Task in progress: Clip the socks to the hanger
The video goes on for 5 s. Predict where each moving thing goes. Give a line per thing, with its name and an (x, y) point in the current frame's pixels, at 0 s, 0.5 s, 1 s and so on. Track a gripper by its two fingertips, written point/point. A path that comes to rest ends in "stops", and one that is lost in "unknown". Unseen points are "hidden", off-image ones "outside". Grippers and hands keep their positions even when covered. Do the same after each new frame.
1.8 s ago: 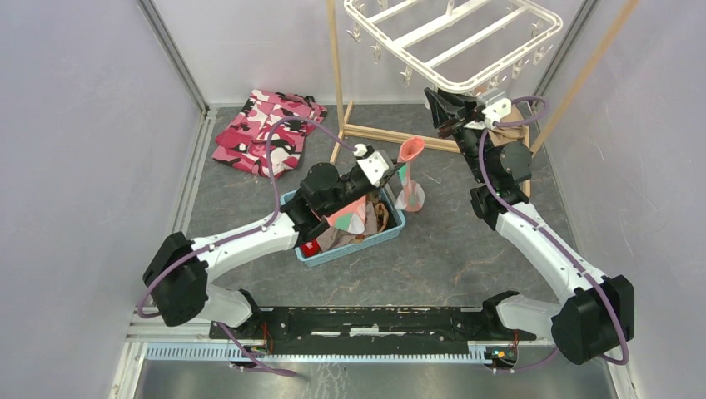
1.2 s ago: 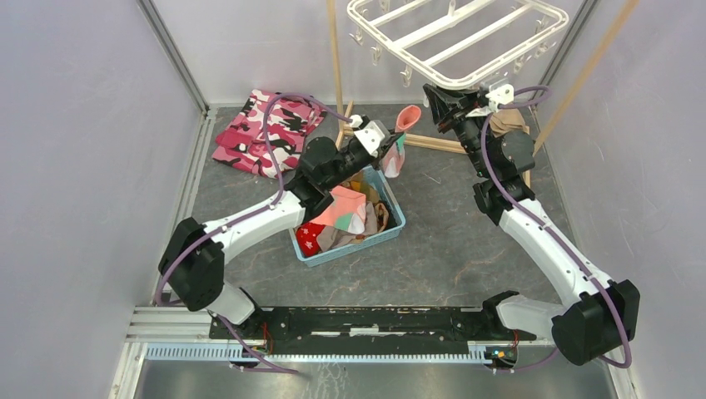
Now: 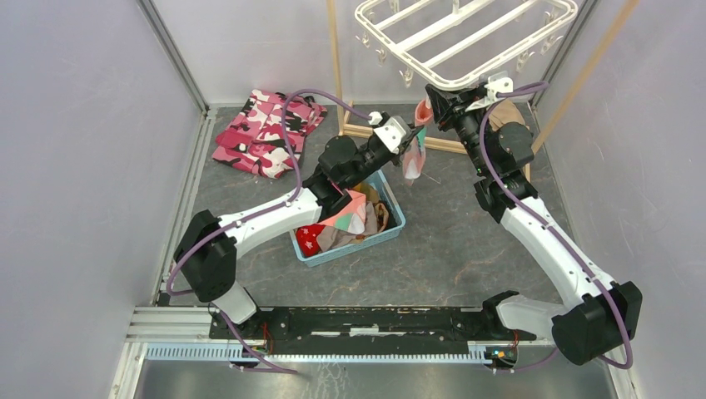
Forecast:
robot's left gripper: (424, 124)/(424, 124) (423, 129)/(423, 129) (418, 129)/(418, 129) (419, 123)/(419, 123) (422, 117)/(422, 117) (423, 118)/(423, 118) (417, 113)/(429, 125) (394, 129)/(417, 153) (366, 174)/(387, 190) (416, 226)/(434, 241) (442, 229)/(456, 241)
robot's right gripper: (432, 83)/(437, 82) (431, 77)/(436, 75) (429, 77)/(434, 76) (429, 78)/(434, 76) (429, 78)/(434, 77) (421, 84)/(444, 76) (429, 105)/(463, 90) (440, 128)/(477, 110) (438, 165)/(470, 147) (436, 180)/(461, 174) (439, 178)/(462, 175)

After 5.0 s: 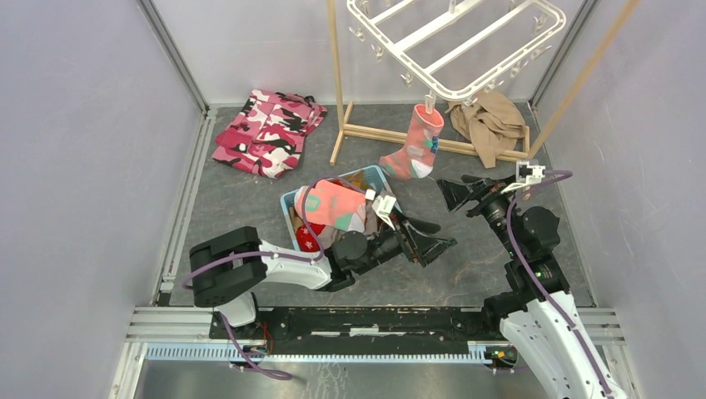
robot's left gripper: (442, 227)/(456, 239) (447, 225)/(459, 232) (465, 227)/(471, 234) (463, 213)/(466, 218) (459, 211)/(461, 216) (437, 205)/(447, 219) (356, 161)/(381, 168) (345, 133)/(365, 147) (357, 126)/(371, 147) (364, 108)/(376, 127) (379, 99)/(385, 109)
robot's right gripper: (440, 177)/(463, 175) (443, 176)/(466, 175) (461, 180)/(485, 181) (454, 175)/(478, 181) (450, 177)/(472, 185) (457, 152)/(491, 146) (432, 171)/(460, 155) (429, 186)/(455, 162) (453, 153)/(484, 134) (457, 144)/(477, 131) (454, 154)/(474, 141)

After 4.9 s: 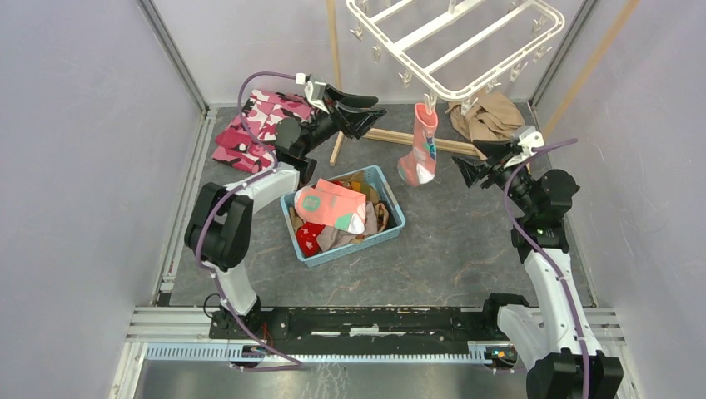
coral sock with mint patches: (421, 145) (426, 144) (423, 144) (415, 141) (400, 135) stops
robot's left gripper: (378, 99)/(385, 109) (378, 102)/(383, 111) (378, 105)/(382, 115) (400, 122)/(401, 137) (422, 138)/(426, 157) (419, 123)/(427, 136) (423, 110)/(431, 121) (431, 110)/(436, 116) stops
robot's right gripper: (455, 154)/(474, 141) (458, 131)/(480, 114) (458, 115)/(475, 100) (456, 105)/(459, 102) (435, 109)/(439, 106) (431, 107)/(435, 105) (431, 108)/(434, 106) (430, 107)/(433, 105) (429, 106)/(432, 105) (431, 109)/(447, 101) (454, 109)/(460, 107)

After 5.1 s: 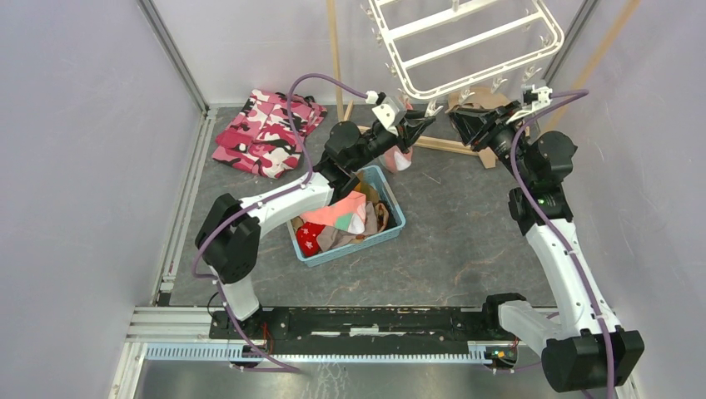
white clip hanger: (463, 39) (464, 39) (464, 39) (462, 38) (464, 37) (464, 36) (464, 35) (461, 35) (455, 36) (454, 36) (449, 36)
coral sock with mint patches: (399, 136) (399, 134) (401, 133) (398, 132) (394, 129) (386, 128) (382, 128) (383, 126) (386, 129) (387, 130) (382, 125)
robot's left gripper: (433, 113)/(435, 116) (433, 111)/(435, 114) (434, 114)/(436, 116) (428, 109)/(430, 111) (427, 109)/(428, 112) (419, 104)/(420, 107) (412, 103)/(413, 106) (411, 105)/(412, 107) stops
robot's right gripper: (452, 110)/(459, 108) (445, 112)/(451, 109) (441, 108)/(447, 105) (434, 118)/(448, 105) (429, 122)/(440, 106) (432, 108)/(443, 93) (420, 108)/(431, 92) (411, 107)/(423, 91) (407, 104)/(417, 89) (404, 103)/(413, 88) (400, 103)/(407, 89)

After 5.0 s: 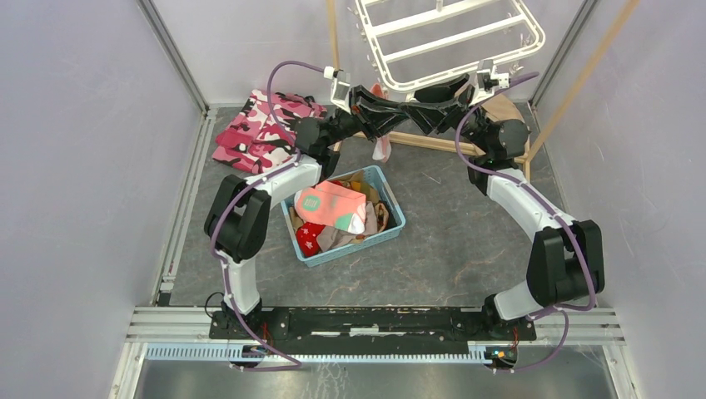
robot's left gripper: (414, 109)/(414, 112) (413, 110)/(413, 112) (411, 109)/(411, 111) (409, 102)/(409, 116) (398, 110)/(400, 124) (388, 117)/(393, 129) (370, 124)/(376, 130) (360, 138)/(366, 143) (342, 171)/(354, 174) (317, 176)/(329, 175) (311, 180)/(326, 173)
robot's right gripper: (401, 103)/(408, 89) (401, 99)/(405, 90) (402, 94)/(403, 92) stops

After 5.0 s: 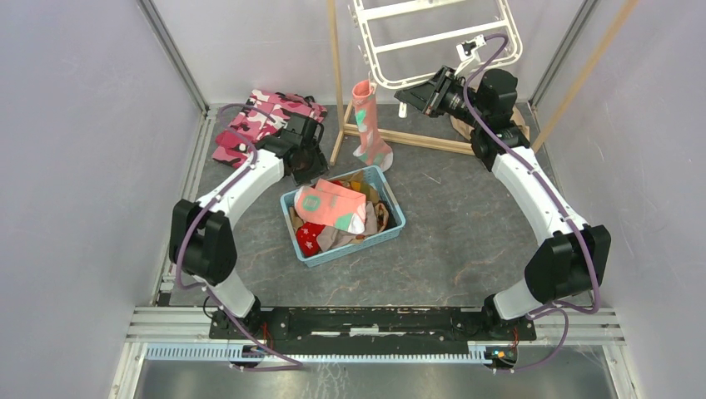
coral sock with mint patches: (332, 206) (333, 206) (336, 204) (339, 203) (338, 205) (338, 206) (336, 203) (330, 194) (338, 156) (367, 146) (334, 217)
robot's left gripper: (312, 181)/(326, 174) (319, 184)/(324, 182) (326, 174)/(326, 174) (340, 173)/(340, 173) (339, 185)/(351, 185) (309, 176)/(332, 174) (302, 200)/(318, 192) (314, 179)/(314, 179) (340, 124)/(340, 124) (346, 102)/(346, 102) (302, 180)/(302, 180)

